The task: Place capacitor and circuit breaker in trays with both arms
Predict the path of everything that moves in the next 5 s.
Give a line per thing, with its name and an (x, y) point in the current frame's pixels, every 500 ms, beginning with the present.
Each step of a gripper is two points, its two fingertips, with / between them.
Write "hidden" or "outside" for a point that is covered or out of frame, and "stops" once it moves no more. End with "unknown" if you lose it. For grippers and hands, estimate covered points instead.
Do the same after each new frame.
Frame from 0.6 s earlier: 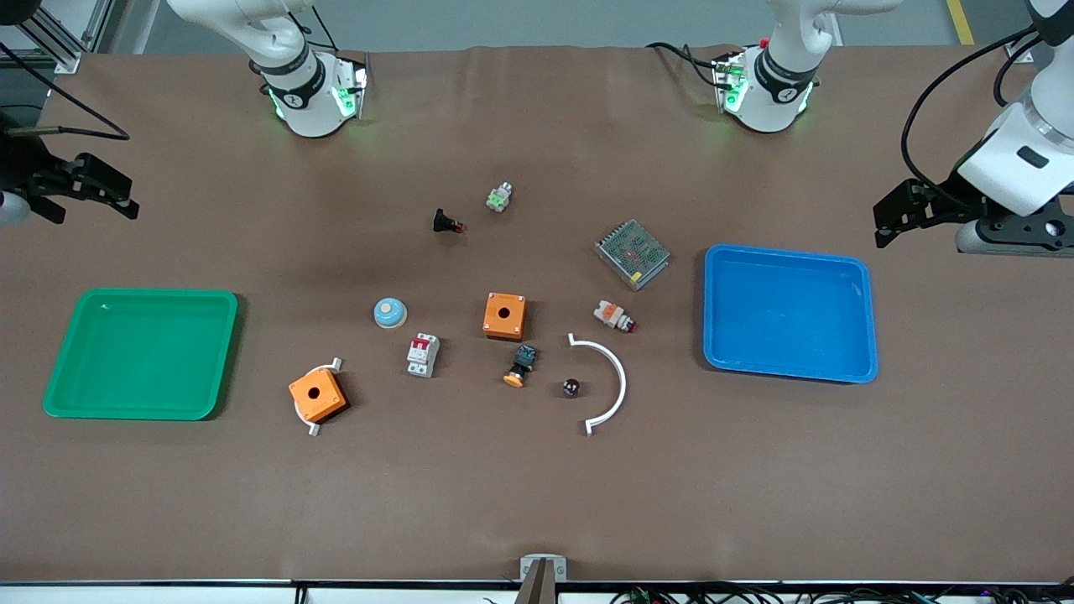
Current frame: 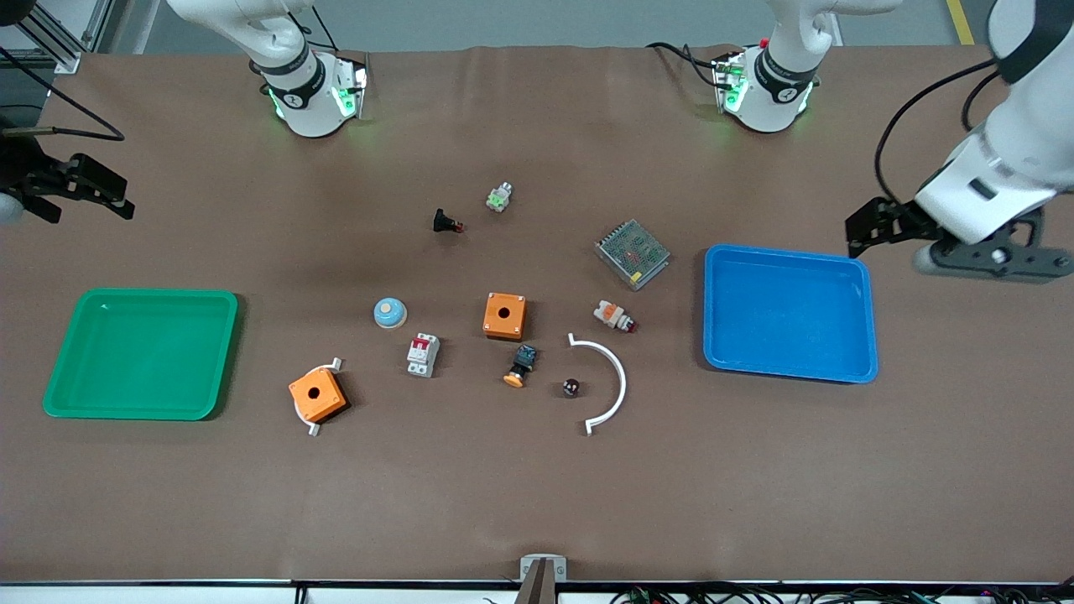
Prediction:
white and red circuit breaker: (423, 354) (423, 354) (423, 354) (423, 354) (423, 354) (423, 355) (366, 359) (266, 365) (190, 365) (160, 367) (161, 364)
small black cylindrical capacitor: (571, 388) hidden hidden hidden hidden hidden hidden hidden hidden (784, 331) (784, 331)
robot's left gripper: (850, 253)/(920, 260) (691, 305)/(747, 319) (568, 363)/(616, 370) (552, 382)/(597, 387) (560, 386)/(586, 388) (561, 390)/(577, 392) (637, 397)/(655, 396) (738, 359)/(755, 359) (771, 338)/(787, 338) (774, 332)/(795, 333) (765, 349)/(813, 354)
robot's right gripper: (64, 219)/(131, 214) (159, 278)/(218, 276) (286, 324)/(333, 328) (369, 339)/(408, 347) (398, 346)/(433, 356) (412, 354)/(429, 359) (379, 356)/(398, 361) (251, 369)/(270, 369) (153, 372)/(173, 366) (137, 373)/(156, 365) (144, 371)/(163, 363)

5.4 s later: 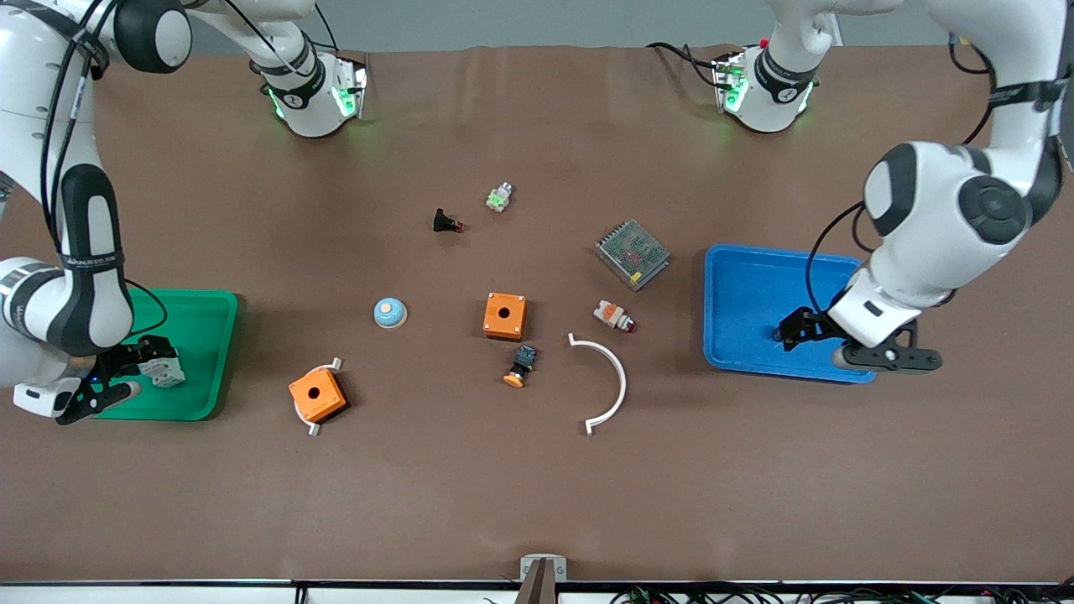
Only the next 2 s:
robot's left gripper: (787, 348)/(841, 351) (837, 321)/(900, 317) (851, 270)/(920, 269) (860, 241)/(933, 248) (874, 243)/(948, 248)
robot's right gripper: (139, 369)/(172, 353) (107, 353)/(157, 335) (94, 303)/(150, 298) (69, 270)/(131, 268) (74, 241)/(141, 239)

